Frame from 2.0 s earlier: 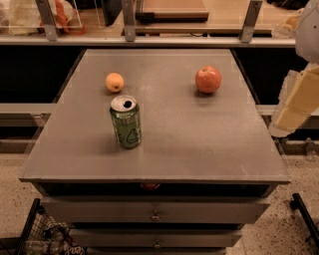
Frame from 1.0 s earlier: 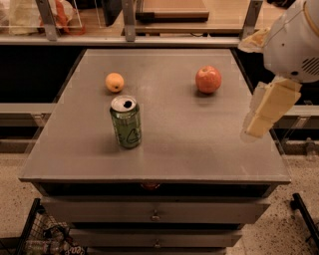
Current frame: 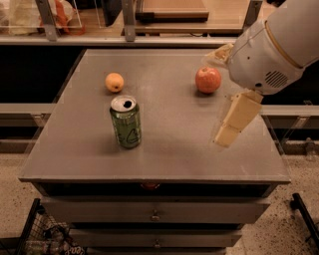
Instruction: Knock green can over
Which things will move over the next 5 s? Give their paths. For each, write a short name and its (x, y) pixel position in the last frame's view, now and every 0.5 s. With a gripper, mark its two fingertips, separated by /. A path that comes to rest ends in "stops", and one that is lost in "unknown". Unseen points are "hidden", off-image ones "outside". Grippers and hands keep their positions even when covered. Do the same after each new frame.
robot gripper: (216, 149)/(202, 61) (198, 145)/(186, 67) (184, 145)/(177, 75) (174, 147)/(170, 83) (167, 149)/(164, 90) (156, 149)/(157, 90) (143, 150)/(146, 91) (132, 150)/(139, 92) (124, 150)/(133, 92) (121, 147)/(130, 95) (115, 136)/(126, 105)

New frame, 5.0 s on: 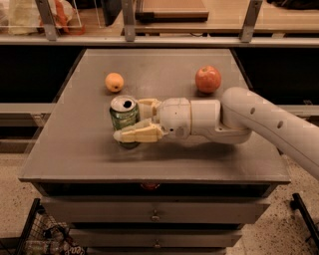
green soda can: (126, 122) (128, 121) (134, 115) (142, 102) (145, 93) (144, 101) (141, 114) (141, 123) (141, 128) (140, 132) (139, 133)
robot gripper: (115, 136)/(126, 105) (118, 132)/(128, 104) (125, 129)/(133, 100) (137, 119)/(137, 87) (146, 111)/(136, 80) (151, 118)/(133, 90) (156, 127)/(130, 103) (156, 135)/(128, 115) (156, 140)/(128, 121) (155, 143)/(127, 125) (154, 144)/(125, 126)

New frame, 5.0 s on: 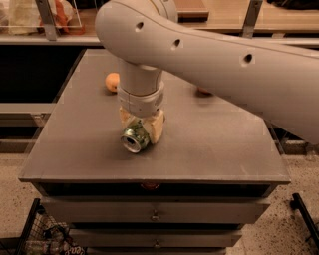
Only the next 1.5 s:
robot gripper: (154, 144)/(125, 126) (161, 146)/(115, 121) (171, 146)/(106, 116) (173, 145)/(105, 114)

